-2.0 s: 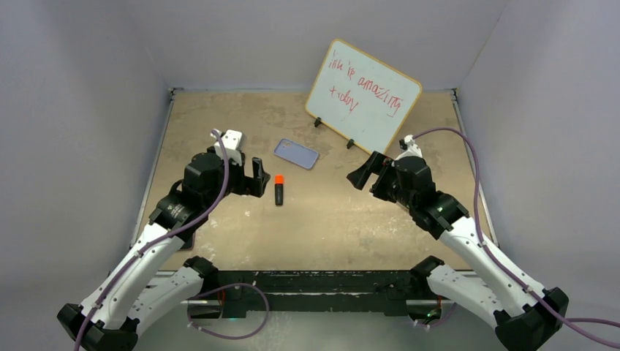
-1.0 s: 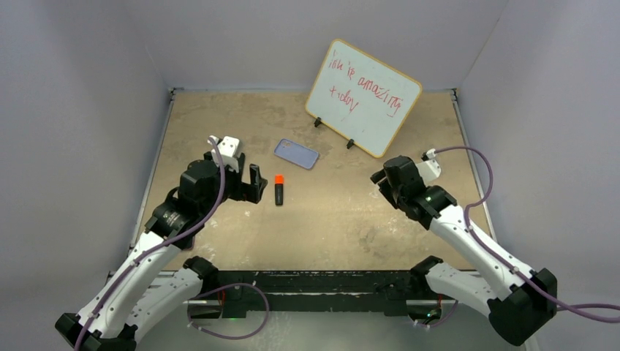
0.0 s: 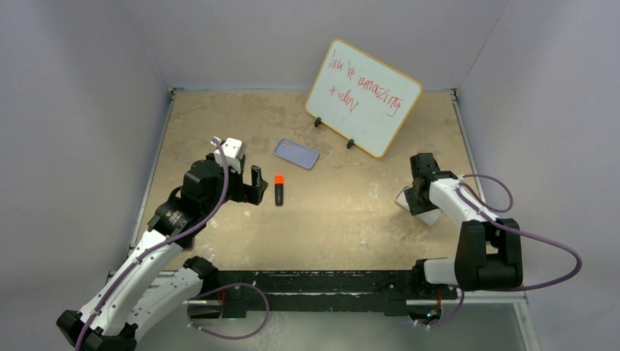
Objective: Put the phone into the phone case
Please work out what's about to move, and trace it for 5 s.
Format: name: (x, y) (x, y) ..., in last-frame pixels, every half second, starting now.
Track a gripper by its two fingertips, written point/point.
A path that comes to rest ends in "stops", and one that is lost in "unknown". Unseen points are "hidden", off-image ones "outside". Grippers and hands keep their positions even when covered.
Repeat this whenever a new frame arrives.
white phone case: (419, 208) (419, 208) (419, 208) (419, 208) (390, 211) (356, 214) (334, 208) stops
robot's left gripper: (238, 174)/(267, 183) (238, 174)/(267, 183) (240, 175)/(268, 184) (240, 174)/(268, 184) (240, 175)/(268, 184) (239, 174)/(267, 183) (238, 175)/(266, 183) (240, 176)/(268, 184) (246, 176)/(274, 182) (226, 172)/(253, 170) (222, 156)/(249, 154)
robot's right gripper: (410, 202)/(413, 210) (408, 185)/(414, 193) (399, 185)/(405, 190) (392, 193)/(397, 195) (373, 201)/(373, 201) (334, 200)/(334, 200) (318, 184)/(320, 189) (320, 178)/(339, 191) (334, 199)/(358, 202) (328, 207)/(350, 207) (323, 210)/(341, 210)

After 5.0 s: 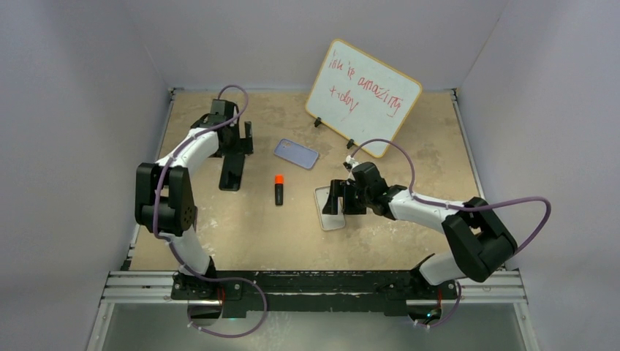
black phone: (232, 171) (232, 171) (232, 171) (233, 171) (233, 171) (234, 172) (239, 179) (252, 191) (256, 195) (256, 195) (266, 189)
robot's left gripper: (222, 155)/(249, 153) (224, 165)/(250, 165) (223, 167)/(250, 167) (221, 166)/(248, 167) (219, 166)/(245, 167) (225, 170)/(246, 170) (229, 178)/(249, 176) (243, 190)/(261, 185) (251, 194)/(267, 188) (250, 196)/(266, 190) (246, 182)/(266, 175)
robot's right gripper: (323, 211)/(342, 211) (324, 205)/(342, 206) (324, 207)/(341, 209) (325, 208)/(342, 211) (325, 206)/(342, 209) (315, 197)/(332, 200) (285, 199)/(301, 201) (263, 203)/(274, 204) (260, 200)/(268, 202) (263, 202)/(263, 202) (268, 195)/(269, 195)

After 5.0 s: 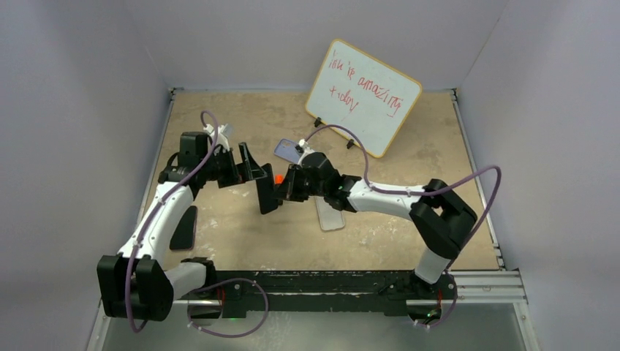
black phone: (266, 189) (310, 182) (330, 197) (330, 203) stops
robot's left gripper: (246, 180)/(266, 174) (262, 188)/(276, 184) (293, 198)/(304, 197) (300, 201)/(310, 200) (303, 211)/(312, 209) (309, 210)/(316, 209) (311, 202)/(319, 201) (310, 192)/(318, 191) (311, 192)/(317, 191) (311, 193)/(316, 193) (310, 207)/(316, 207)
robot's right gripper: (274, 194)/(275, 194) (316, 190)/(317, 190) (338, 205)/(339, 205) (336, 209)/(336, 209) (333, 211)/(334, 211) (334, 212)/(335, 212) (343, 208)/(348, 209) (339, 192)/(345, 192) (338, 196)/(343, 196) (336, 200)/(340, 200) (336, 203)/(336, 203)

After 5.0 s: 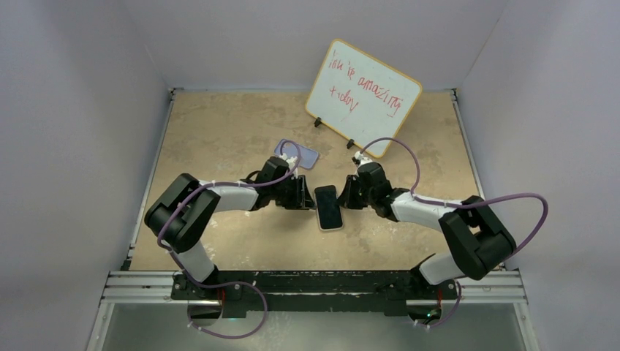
robot's left gripper: (310, 207)/(316, 206) (312, 209)/(318, 208) (312, 209)/(317, 209) (313, 211)/(317, 210) (310, 212)/(313, 212) (310, 213)/(313, 212) (309, 214)/(311, 214) (312, 217)/(313, 217) (314, 220)/(315, 220) (313, 222)/(314, 222) (310, 228)/(312, 228)
robot's right gripper: (336, 203)/(336, 203) (332, 208)/(342, 208) (327, 211)/(344, 213) (321, 209)/(335, 212) (319, 211)/(330, 217) (320, 213)/(330, 218) (320, 210)/(329, 215) (323, 212)/(334, 217) (325, 205)/(339, 211) (319, 203)/(330, 210) (314, 203)/(322, 208)

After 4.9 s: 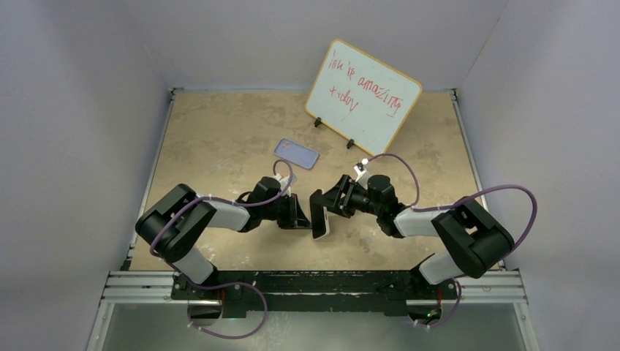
black phone: (318, 214) (322, 214) (324, 208) (322, 187) (320, 189) (318, 192) (316, 192) (315, 193) (315, 196) (316, 205) (315, 211)
white phone case: (321, 215) (322, 215) (324, 209) (322, 187) (320, 189) (318, 192) (316, 191) (315, 193) (315, 196) (316, 205) (315, 211)
robot's left gripper: (310, 226)/(312, 226) (310, 228)/(312, 228) (305, 225)/(311, 225) (306, 202)/(313, 204) (311, 201)/(313, 202) (313, 200)/(314, 200) (312, 201)/(312, 201) (310, 200)/(311, 201) (310, 202)/(310, 203) (310, 212)/(310, 213) (309, 216)/(309, 217)
robot's right gripper: (314, 200)/(323, 207) (317, 210)/(321, 212) (322, 208)/(323, 208) (321, 183)/(321, 184) (319, 184)/(319, 184) (317, 188)/(317, 188) (321, 204)/(323, 203) (322, 210)/(322, 210) (322, 212)/(322, 212) (321, 202)/(326, 198) (317, 192)/(322, 188)

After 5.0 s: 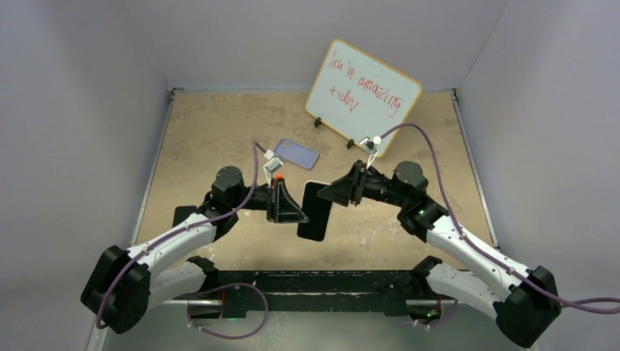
robot's left gripper: (309, 216)/(309, 218) (307, 213)/(308, 214) (308, 208)/(308, 209) (309, 209)/(309, 210) (308, 211)/(308, 212) (308, 200)/(310, 202) (309, 204)/(309, 205) (309, 209)/(309, 210) (311, 207)/(311, 208) (312, 205)/(312, 206) (312, 199)/(313, 200)
robot's right gripper: (318, 192)/(322, 188) (319, 189)/(321, 188) (320, 197)/(327, 195) (318, 190)/(325, 189) (319, 182)/(319, 182) (316, 184)/(316, 184) (314, 185)/(319, 180) (308, 183)/(313, 178) (303, 189)/(308, 185) (307, 186)/(308, 186) (316, 194)/(322, 187)

